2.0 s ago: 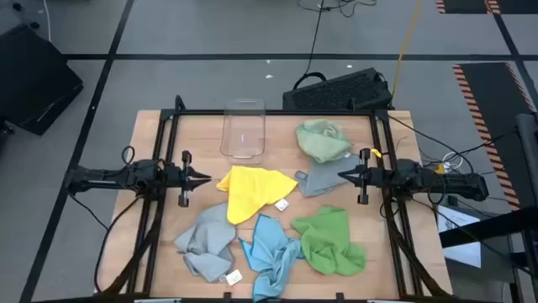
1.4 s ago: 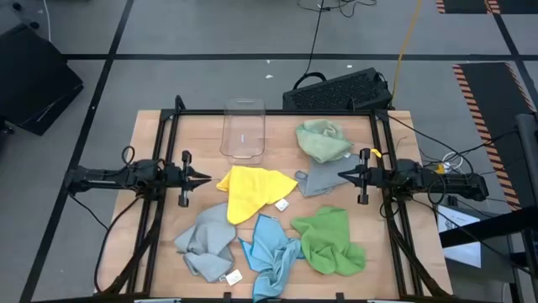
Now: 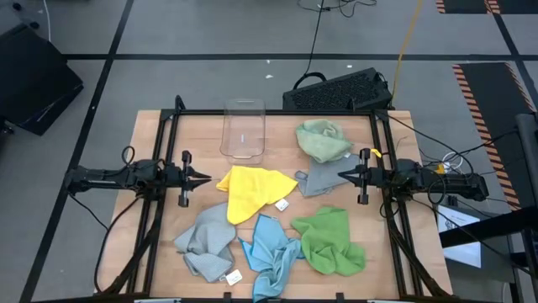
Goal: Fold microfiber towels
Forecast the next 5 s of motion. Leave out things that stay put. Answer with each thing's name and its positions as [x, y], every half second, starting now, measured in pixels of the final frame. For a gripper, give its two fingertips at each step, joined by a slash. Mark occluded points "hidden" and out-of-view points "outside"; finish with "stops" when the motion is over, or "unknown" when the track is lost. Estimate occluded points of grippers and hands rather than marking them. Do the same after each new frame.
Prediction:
robot's left gripper: [212, 179]/[212, 181] [212, 179]/[212, 181] [212, 179]/[212, 181] [212, 179]/[212, 181] [212, 179]/[212, 181] [212, 179]/[212, 181] [212, 179]/[212, 181] [212, 178]/[212, 180] [207, 173]/[207, 175] [191, 160]/[191, 162] [201, 157]/[200, 160]
robot's right gripper: [337, 175]/[337, 175] [337, 175]/[337, 175] [337, 175]/[337, 175] [337, 175]/[337, 175] [337, 175]/[337, 175] [340, 170]/[340, 170] [339, 158]/[339, 158] [333, 152]/[333, 152] [326, 155]/[326, 155] [325, 157]/[325, 157] [321, 165]/[321, 165]

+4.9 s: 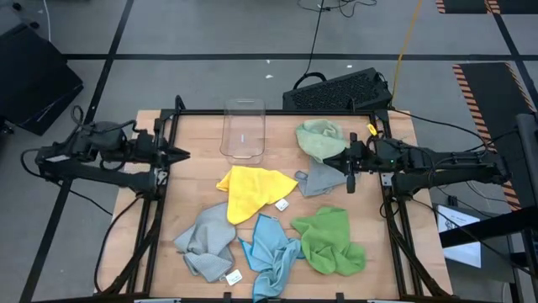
pale green towel: [323, 140] [323, 140] [323, 140] [323, 140] [323, 140] [323, 141] [324, 146] [320, 146] [316, 146] [313, 150] [310, 157]
robot's left gripper: [195, 155]/[195, 157] [223, 168]/[223, 171] [238, 177]/[238, 179] [243, 176]/[244, 178] stops
robot's right gripper: [322, 162]/[322, 162] [318, 170]/[318, 170] [313, 148]/[317, 143] [303, 132]/[309, 125] [309, 131]/[313, 123] [313, 135]/[314, 132] [315, 156]/[315, 156] [312, 164]/[312, 164] [321, 149]/[323, 146] [328, 156]/[330, 152] [318, 161]/[318, 161]

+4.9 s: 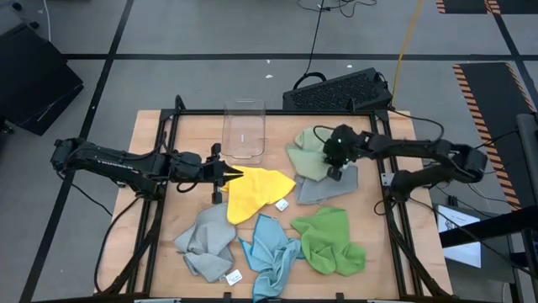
pale green towel: [311, 155] [303, 167] [298, 202] [293, 209] [287, 213] [283, 219] [281, 223] [281, 223] [282, 224] [283, 227] [283, 228]
robot's left gripper: [244, 173]/[244, 175] [249, 174]/[249, 176] [268, 192]/[269, 206] [289, 204]/[287, 223] [267, 211]/[267, 212] [266, 213]/[266, 214] [266, 215]/[266, 216] [266, 214]/[266, 215] [267, 216]/[267, 217] [266, 222]/[266, 223] [266, 224]/[266, 225]
robot's right gripper: [322, 162]/[322, 162] [308, 171]/[308, 170] [303, 202]/[303, 202] [296, 194]/[296, 194] [296, 197]/[296, 197] [293, 207]/[293, 203] [304, 225]/[304, 215] [311, 233]/[311, 224] [309, 227]/[309, 224] [299, 211]/[299, 207] [303, 225]/[302, 209]

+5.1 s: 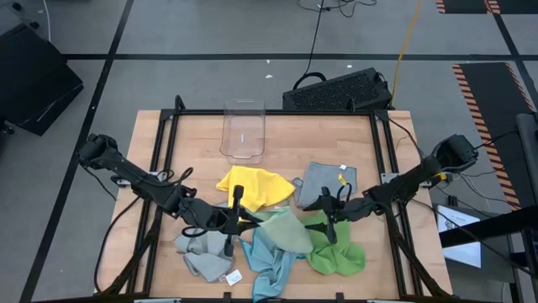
pale green towel: [283, 228] [282, 229] [282, 227] [279, 229] [279, 230] [280, 230] [282, 226] [287, 222] [298, 224] [300, 218] [302, 215]
robot's left gripper: [266, 224]/[266, 225] [267, 225]/[266, 226] [263, 225]/[263, 225] [263, 232]/[263, 233] [266, 240]/[266, 240] [266, 240]/[266, 241] [264, 239]/[264, 239] [267, 238]/[264, 249] [274, 236]/[271, 252] [287, 250]/[282, 264] [308, 254]/[301, 262]
robot's right gripper: [304, 226]/[303, 211] [295, 233]/[295, 232] [299, 212]/[299, 212] [303, 216]/[302, 214] [288, 222]/[287, 210] [276, 226]/[276, 225] [292, 213]/[292, 213] [302, 205]/[302, 205] [312, 209]/[312, 209] [316, 199]/[316, 199] [316, 199]/[317, 198]

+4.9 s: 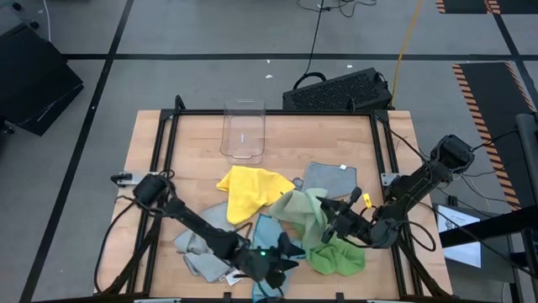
pale green towel: [302, 215] [303, 215] [303, 216] [302, 218] [300, 220] [296, 226] [293, 229] [292, 227] [292, 226] [290, 228] [287, 229]
robot's left gripper: [306, 253]/[300, 264] [309, 247]/[303, 249] [311, 253]/[306, 253] [311, 251]/[310, 251] [307, 248]/[307, 248] [288, 232]/[288, 233] [283, 231]/[283, 231] [276, 232]/[276, 233] [275, 240]/[275, 240] [273, 244]/[273, 245] [271, 250]/[271, 250]
robot's right gripper: [316, 198]/[317, 198] [316, 199]/[317, 198] [314, 200]/[315, 199] [313, 201]/[313, 200] [312, 207]/[314, 205] [308, 223]/[310, 215] [309, 236]/[309, 227] [310, 234]/[312, 220] [309, 238]/[311, 221] [305, 221]/[308, 206] [299, 223]/[301, 205]

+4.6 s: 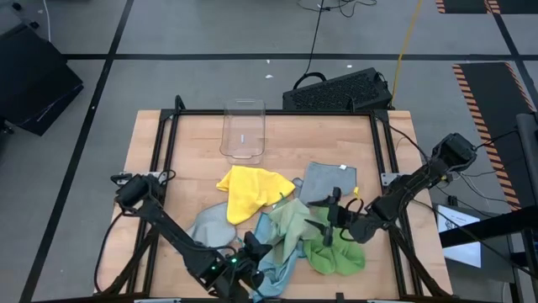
robot's left gripper: [272, 247]/[272, 247] [270, 252]/[270, 252] [268, 250]/[268, 251] [253, 249]/[253, 249] [250, 238]/[250, 239] [250, 238]/[250, 239] [251, 238]/[251, 238] [251, 238]/[252, 238] [252, 238]/[252, 238] [252, 241]/[252, 241] [253, 243]/[253, 243]
robot's right gripper: [304, 218]/[308, 204] [298, 226]/[299, 208] [288, 230]/[288, 213] [292, 246]/[289, 229] [298, 254]/[295, 237] [302, 256]/[299, 239] [308, 254]/[307, 239] [311, 259]/[309, 243] [305, 245]/[305, 228] [300, 238]/[301, 221] [296, 243]/[297, 227]

